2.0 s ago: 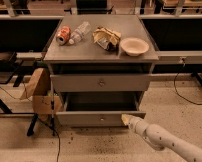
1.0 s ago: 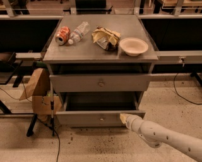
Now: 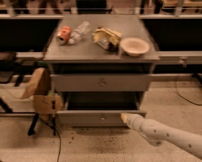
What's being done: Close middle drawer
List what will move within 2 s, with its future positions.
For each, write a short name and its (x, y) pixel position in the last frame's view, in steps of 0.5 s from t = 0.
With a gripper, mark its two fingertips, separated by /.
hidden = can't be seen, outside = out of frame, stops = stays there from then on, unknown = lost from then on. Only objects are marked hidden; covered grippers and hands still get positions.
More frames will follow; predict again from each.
robot gripper: (122, 117)/(122, 114) (135, 126)/(135, 123) (160, 131)/(160, 128) (169, 125)/(170, 122) (173, 122)/(174, 119)

